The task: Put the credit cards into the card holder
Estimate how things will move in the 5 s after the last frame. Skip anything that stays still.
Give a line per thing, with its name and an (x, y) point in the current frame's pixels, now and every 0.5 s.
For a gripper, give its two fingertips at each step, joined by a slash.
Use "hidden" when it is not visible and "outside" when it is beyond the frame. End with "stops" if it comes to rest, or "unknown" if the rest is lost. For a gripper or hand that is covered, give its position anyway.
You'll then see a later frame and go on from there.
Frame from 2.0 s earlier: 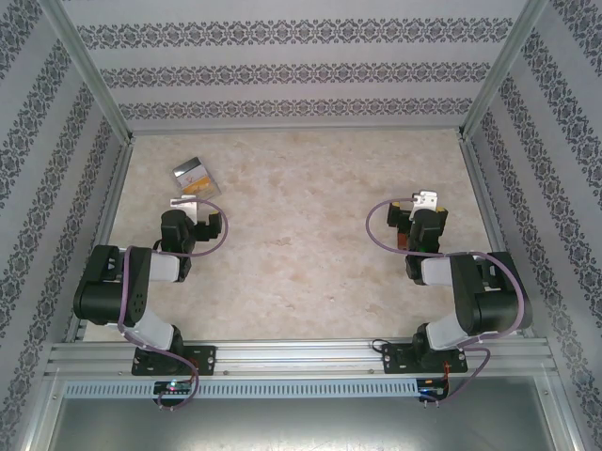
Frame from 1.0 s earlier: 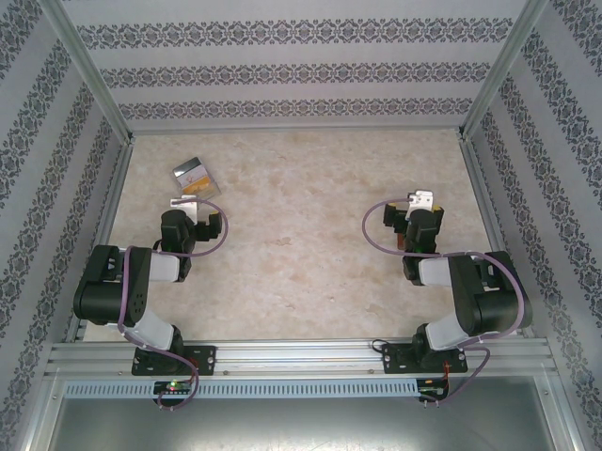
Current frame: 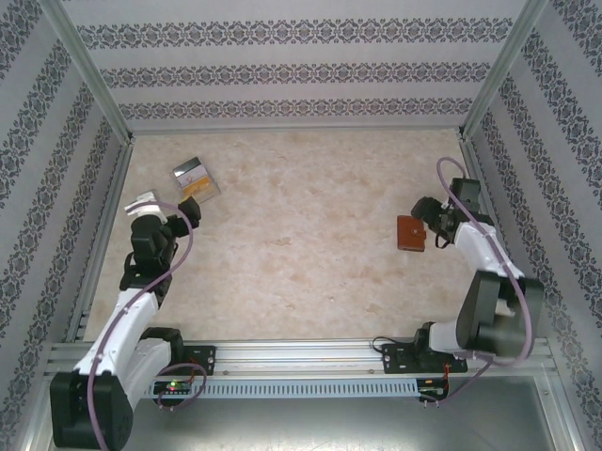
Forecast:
brown leather card holder: (411, 233) (404, 235) (368, 247) (344, 256) (339, 260) (320, 272) (320, 271) (319, 270) stops
robot's left gripper: (156, 211)/(188, 199) (178, 215)/(206, 200) (225, 219)/(251, 208) (247, 222)/(273, 213) (264, 235)/(289, 225) (291, 258)/(310, 249) (300, 269)/(314, 261) (307, 267)/(314, 263) (311, 261)/(314, 259) stops
robot's right gripper: (419, 210)/(438, 224) (402, 221)/(410, 227) (356, 238)/(365, 242) (343, 229)/(353, 233) (349, 254)/(358, 258) (333, 259)/(339, 263) (333, 276)/(336, 278) (331, 280)/(334, 282) (332, 279)/(335, 281) (328, 260)/(338, 262) (321, 266)/(333, 267)

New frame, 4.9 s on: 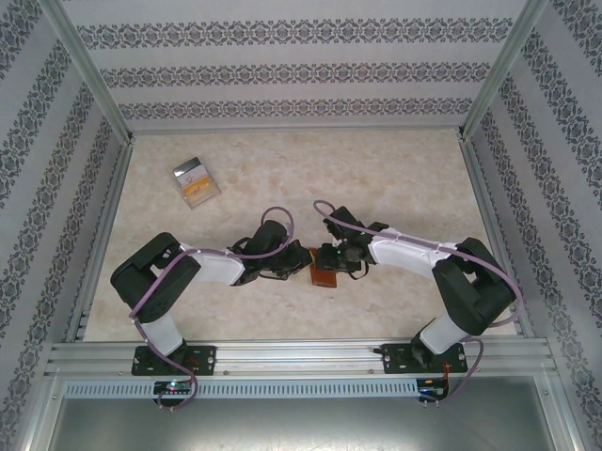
brown leather card holder: (324, 267) (321, 267) (316, 271) (310, 273) stops
clear plastic card box: (197, 182) (197, 182) (197, 182) (197, 182) (197, 182) (197, 182) (197, 182) (203, 178) (225, 177) (255, 191) (295, 215)
orange credit card: (197, 187) (197, 187) (197, 187) (197, 187) (197, 187) (197, 187) (197, 186) (201, 182) (220, 181) (248, 195) (290, 218)
robot's left gripper: (313, 261)/(314, 260) (310, 261)/(310, 261) (304, 266)/(305, 266) (292, 265)/(302, 261) (227, 218)/(256, 205) (163, 197)/(182, 173) (171, 181)/(184, 157) (179, 172)/(190, 148) (217, 157)/(231, 139) (248, 176)/(263, 159) (291, 199)/(308, 182)
robot's right gripper: (320, 266)/(334, 267) (332, 263)/(333, 263) (349, 272)/(355, 272) (347, 269)/(359, 269) (340, 232)/(360, 235) (322, 227)/(346, 232) (317, 226)/(341, 231) (316, 227)/(339, 232) (316, 224)/(340, 230) (319, 229)/(343, 235) (326, 237)/(346, 243)

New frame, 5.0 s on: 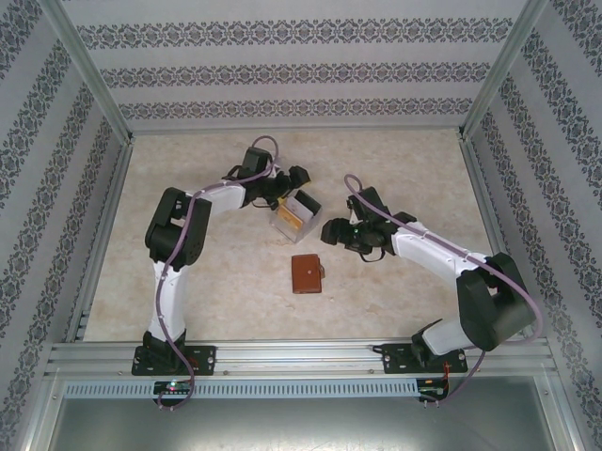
clear plastic card box: (295, 215) (320, 227) (322, 227) stops
orange credit card: (290, 218) (314, 228) (316, 229) stops
robot's left gripper: (291, 199)/(309, 182) (329, 198)/(347, 183) (315, 184)/(339, 172) (244, 224)/(271, 210) (235, 236)/(260, 220) stops
robot's right gripper: (326, 237)/(346, 243) (343, 233)/(360, 242) (340, 228)/(355, 232) (314, 226)/(326, 222) (314, 225)/(325, 219) (315, 224)/(326, 218) (315, 224)/(325, 218) (313, 228)/(323, 221) (314, 230)/(322, 222) (316, 226)/(323, 219) (319, 223)/(325, 217)

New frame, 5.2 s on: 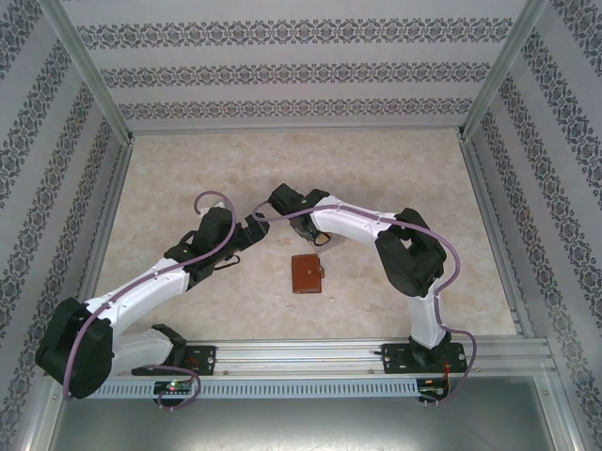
orange credit card: (319, 230) (320, 229) (325, 221) (327, 210) (317, 202) (312, 197) (312, 193) (322, 219) (322, 253) (324, 264) (337, 262)
robot's left gripper: (238, 237)/(264, 223) (238, 238)/(264, 224) (239, 241)/(265, 226) (268, 230)/(288, 217) (303, 212)/(312, 201) (304, 199)/(304, 198) (305, 194)/(305, 194) (293, 216)/(302, 205) (265, 253)/(285, 243) (261, 260)/(283, 251) (278, 261)/(303, 256)
robot's right gripper: (320, 222)/(324, 219) (323, 220)/(323, 220) (324, 219)/(324, 219) (335, 210)/(336, 210) (325, 198)/(325, 198) (321, 197)/(322, 197) (317, 194)/(319, 198) (326, 212)/(326, 212) (328, 254)/(328, 254) (327, 263)/(327, 263) (341, 260)/(341, 260)

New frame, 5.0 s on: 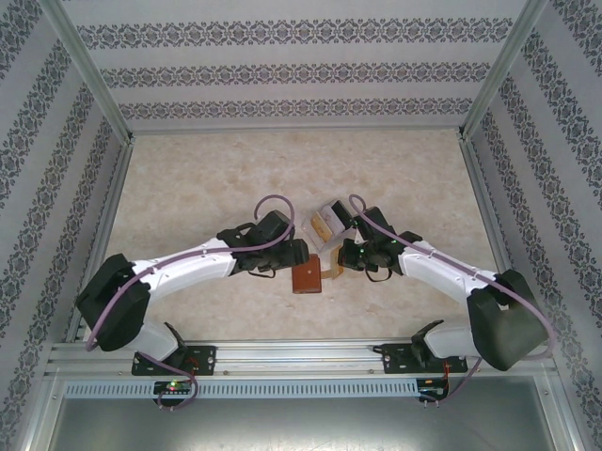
robot's left gripper: (279, 261)/(303, 256) (283, 259)/(313, 256) (293, 264)/(325, 268) (287, 264)/(316, 269) (287, 261)/(309, 265) (285, 262)/(291, 263) (279, 268)/(280, 268) (290, 268)/(290, 268) stops
robot's right gripper: (341, 260)/(341, 260) (343, 264)/(343, 264) (344, 265)/(344, 265) (345, 265)/(346, 265) (347, 265)/(347, 265) (347, 265)/(347, 265) (349, 262)/(349, 262) (348, 252)/(348, 252) (342, 258)/(342, 258) (337, 262)/(337, 262) (327, 266)/(327, 266)

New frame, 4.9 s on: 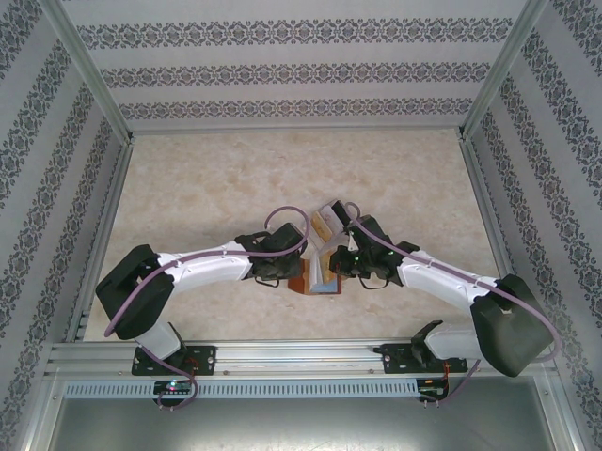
orange credit card: (328, 266) (318, 272) (318, 272) (323, 269) (334, 265) (341, 265) (339, 266) stops
robot's left gripper: (290, 269)/(290, 269) (292, 272)/(293, 271) (278, 269)/(292, 266) (284, 272)/(296, 271) stops
robot's right gripper: (331, 266)/(331, 266) (320, 270)/(320, 270) (322, 271)/(322, 271) (322, 269)/(322, 269) (347, 261)/(347, 261) (345, 264)/(345, 264) (341, 267)/(341, 267) (340, 266)/(340, 266) (336, 268)/(337, 268) (345, 264)/(345, 264) (339, 264)/(339, 264)

